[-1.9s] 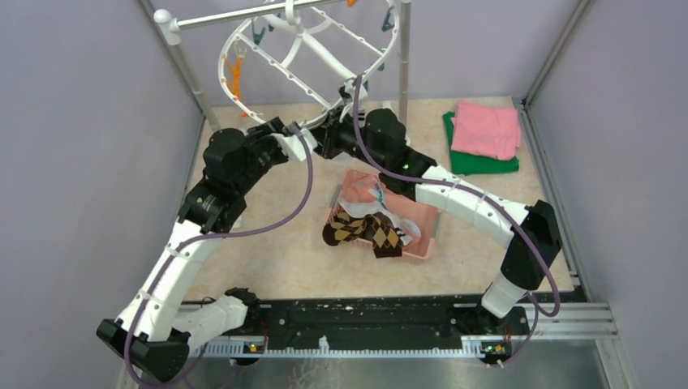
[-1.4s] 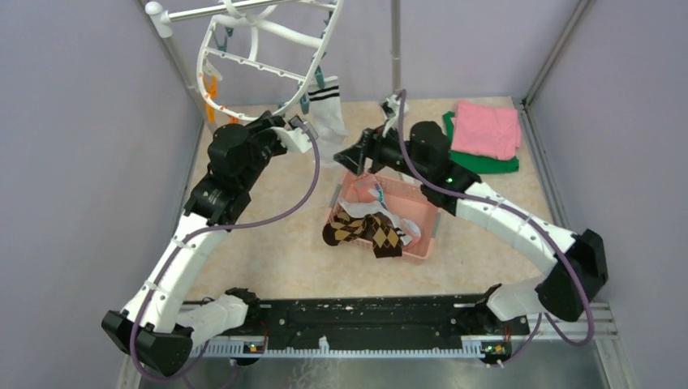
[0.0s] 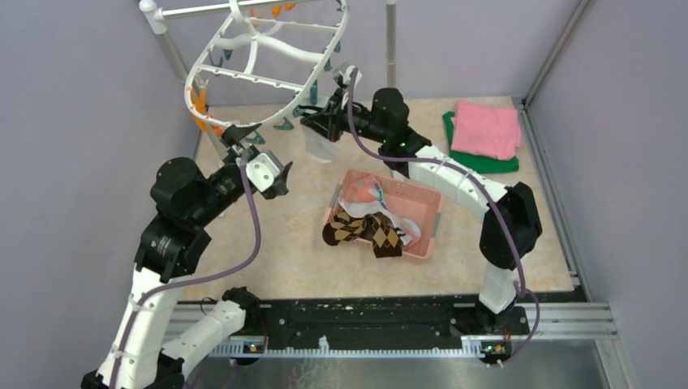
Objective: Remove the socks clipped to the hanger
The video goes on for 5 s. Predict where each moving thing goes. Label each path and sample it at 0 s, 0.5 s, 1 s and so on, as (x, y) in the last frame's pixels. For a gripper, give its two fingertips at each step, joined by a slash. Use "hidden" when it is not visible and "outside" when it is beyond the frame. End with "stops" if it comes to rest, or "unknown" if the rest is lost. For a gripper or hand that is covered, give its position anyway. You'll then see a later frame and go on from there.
white sock with black stripes: (319, 133) (304, 145) (298, 148) (290, 149) stops
robot's left gripper: (263, 125)/(292, 160) (281, 150)/(303, 182) (285, 158)/(308, 185) (291, 149)/(315, 176) (290, 145)/(299, 153) (290, 154)/(290, 154) (289, 157)/(289, 157) stops
robot's right gripper: (301, 121)/(301, 120) (289, 124)/(290, 123) (284, 126)/(284, 126) (274, 131)/(275, 131) (270, 137)/(271, 137) (285, 147)/(292, 145) (311, 127)/(316, 119) (303, 112)/(307, 104) (300, 109)/(303, 100) (295, 101)/(300, 91) (301, 102)/(304, 94)

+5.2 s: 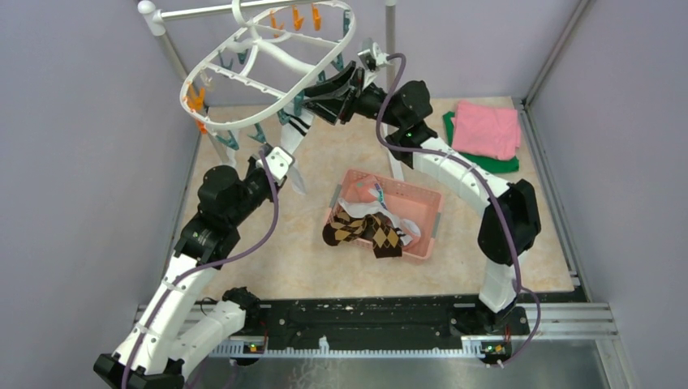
white sock with black stripes: (292, 150) (291, 153) (292, 153) (309, 170) (330, 190) (360, 199) (385, 201) (388, 208) stops
robot's left gripper: (288, 163)/(288, 163) (289, 165)/(289, 165) (290, 165)/(290, 165) (294, 172)/(294, 172) (323, 182)/(323, 182) (355, 185)/(355, 185) (370, 170)/(375, 202) (285, 162)/(304, 187) (254, 196)/(276, 207) (256, 200)/(280, 206) (256, 193)/(281, 200)
robot's right gripper: (300, 101)/(302, 92) (296, 109)/(297, 96) (295, 108)/(295, 96) (293, 103)/(293, 101) (298, 119)/(304, 106) (342, 113)/(365, 100) (406, 123)/(437, 129) (435, 139)/(463, 155) (479, 168)/(504, 190) (492, 202)/(522, 222) (486, 202)/(516, 220)

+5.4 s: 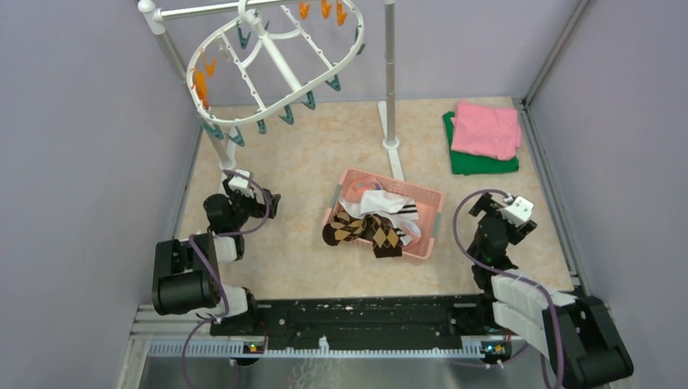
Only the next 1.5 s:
robot's right gripper: (491, 198)/(520, 216) (477, 181)/(508, 192) (475, 183)/(506, 192) (472, 182)/(503, 190)

